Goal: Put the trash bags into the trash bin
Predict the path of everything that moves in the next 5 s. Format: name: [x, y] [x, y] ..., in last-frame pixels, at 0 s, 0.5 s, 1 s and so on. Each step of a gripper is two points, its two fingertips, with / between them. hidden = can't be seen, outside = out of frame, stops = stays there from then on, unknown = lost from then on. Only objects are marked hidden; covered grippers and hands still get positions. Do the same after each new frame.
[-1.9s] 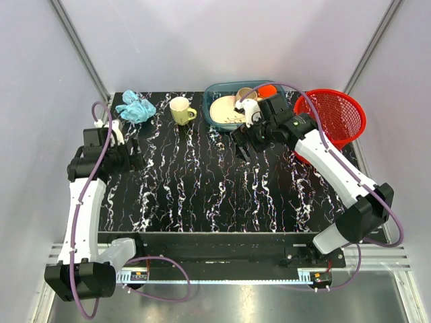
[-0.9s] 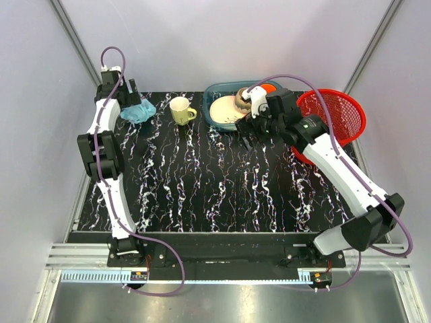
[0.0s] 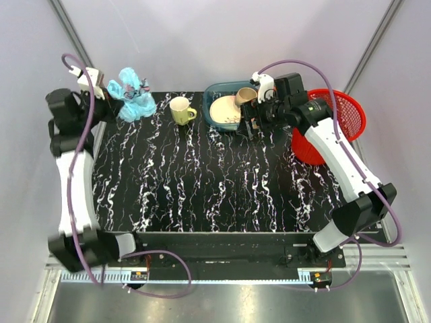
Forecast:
light blue plastic bag: [133, 96] [185, 136] [194, 143] [195, 143] [231, 137] [226, 148] [218, 154] [207, 164] [198, 178] [197, 177] [207, 173]
robot's left gripper: [124, 101]/[124, 101] [174, 139]/[174, 139] [182, 145]/[182, 145] [164, 151]/[164, 151] [160, 157]/[172, 176] [187, 144]/[195, 164] [211, 162]/[211, 162] [202, 151]/[202, 151] [187, 165]/[201, 170] [186, 183]/[193, 186] [189, 185]/[189, 185]
robot's right gripper: [237, 132]/[255, 124] [214, 142]/[224, 127] [212, 136]/[212, 136] [241, 122]/[241, 122] [242, 126]/[242, 126] [236, 135]/[236, 135] [231, 137]/[231, 137] [229, 126]/[244, 116] [234, 169]/[248, 166] [215, 177]/[228, 178] [237, 149]/[240, 149]

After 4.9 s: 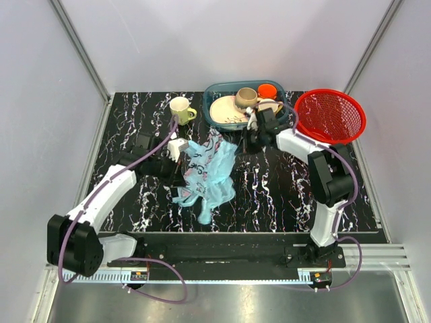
light blue plastic bag: [207, 174] [205, 170] [203, 168] [201, 164] [201, 150] [200, 156] [198, 156] [196, 142] [185, 141] [186, 157] [184, 165]
robot's left gripper: [186, 185]/[186, 185] [194, 173]/[194, 173] [196, 170]/[196, 170] [195, 171]/[195, 171] [176, 152]/[177, 152] [167, 147]/[174, 148] [196, 149]/[197, 148] [186, 157]/[189, 155] [173, 145]/[184, 146] [182, 158]/[187, 159] [169, 142]/[182, 145]
robot's right gripper: [235, 155]/[235, 155] [237, 162]/[251, 157] [219, 205]/[222, 183] [213, 191]/[213, 180] [221, 140]/[221, 140] [216, 142]/[216, 142] [206, 136]/[206, 136] [202, 118]/[202, 118] [226, 124]/[226, 124] [224, 147]/[224, 147] [225, 151]/[225, 151]

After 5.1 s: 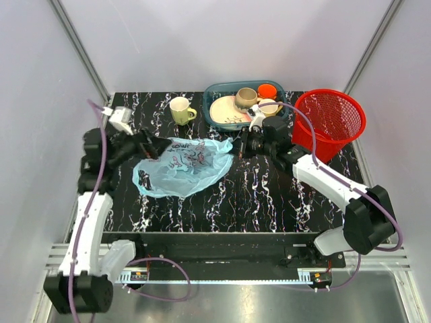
light blue plastic bag: [183, 166] [187, 156] [192, 148] [208, 153] [211, 163] [208, 164] [208, 170] [212, 169] [214, 168] [217, 167] [218, 166]
robot's left gripper: [156, 138]/[172, 141] [144, 165]/[163, 167] [166, 143]/[166, 143] [189, 161]/[189, 161] [187, 161]/[187, 161] [186, 159]/[186, 159] [158, 164]/[172, 165] [160, 182]/[171, 190] [172, 190]/[177, 204] [182, 193]/[186, 206] [186, 198]/[190, 215]
robot's right gripper: [225, 151]/[225, 151] [224, 150]/[224, 150] [237, 130]/[237, 130] [234, 135]/[248, 129] [241, 139]/[254, 128] [251, 154]/[256, 148] [255, 148]/[255, 148] [257, 147]/[257, 147] [256, 144]/[256, 144] stops

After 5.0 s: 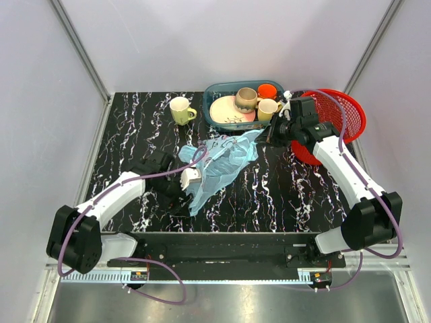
light blue plastic bag: [218, 166] [220, 150] [210, 129] [204, 86] [199, 93] [196, 134] [191, 40] [194, 96] [161, 74] [153, 135] [123, 120]
robot's left gripper: [186, 199]/[190, 215] [188, 163]/[188, 163] [189, 161]/[189, 161] [181, 106]/[181, 106] [185, 100]/[185, 100] [194, 182]/[194, 182] [173, 100]/[173, 100] [166, 70]/[166, 70] [177, 149]/[177, 149] [128, 78]/[128, 78] [112, 74]/[112, 74]
robot's right gripper: [257, 141]/[257, 141] [259, 131]/[259, 131] [246, 147]/[246, 147] [251, 93]/[251, 93] [238, 88]/[238, 88] [243, 161]/[243, 161] [260, 79]/[260, 79] [231, 76]/[231, 76] [227, 142]/[227, 142] [215, 95]/[229, 80] [270, 113]/[289, 100]

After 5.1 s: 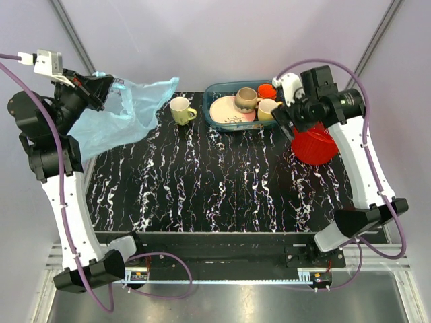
light blue plastic bag: [116, 116] [147, 112] [135, 135] [133, 128] [130, 116] [127, 118] [163, 116] [199, 113] [228, 114] [226, 126] [239, 137]
red mesh trash bin: [328, 125] [328, 125] [304, 135] [245, 153] [234, 154] stops
robot's left gripper: [111, 75]/[111, 75] [116, 82]/[116, 82] [116, 82]/[116, 82] [105, 71]/[105, 71] [99, 69]/[99, 69] [108, 66]/[108, 66] [117, 72]/[117, 72] [159, 86]/[159, 86] [234, 75]/[234, 75] [237, 67]/[237, 67] [265, 100]/[265, 100]
robot's right gripper: [284, 134]/[302, 120] [302, 142]/[317, 130] [304, 139]/[304, 139] [245, 168]/[245, 168] [235, 190]/[237, 169] [224, 129]/[242, 108] [211, 109]/[227, 92] [232, 92]/[232, 92] [273, 111]/[273, 111] [263, 130]/[263, 130] [283, 128]/[283, 128]

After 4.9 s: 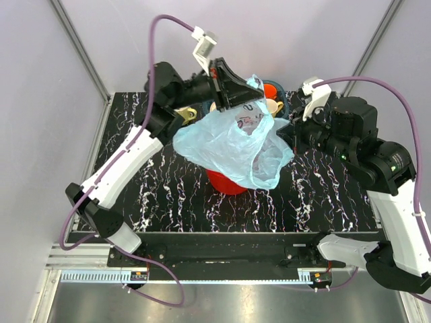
light blue plastic bag: [236, 140] [244, 132] [243, 133] [244, 135] [246, 144] [242, 155] [242, 156] [241, 154] [234, 150] [232, 159] [231, 158]
robot's left gripper: [263, 91]/[263, 91] [212, 86]/[218, 92] [169, 100]/[177, 101] [205, 131]/[205, 131] [223, 146]/[223, 146] [218, 139]/[227, 143] [219, 134]/[224, 157] [249, 169]/[249, 193] [194, 137]/[194, 137] [172, 155]/[172, 155] [167, 152]/[167, 152]
robot's right gripper: [278, 131]/[278, 131] [285, 129]/[285, 129] [285, 127]/[285, 127] [282, 125]/[282, 125] [278, 121]/[278, 121] [273, 124]/[273, 124] [271, 128]/[271, 128] [267, 129]/[267, 129] [275, 141]/[275, 141] [285, 175]/[285, 175] [287, 166]/[287, 166]

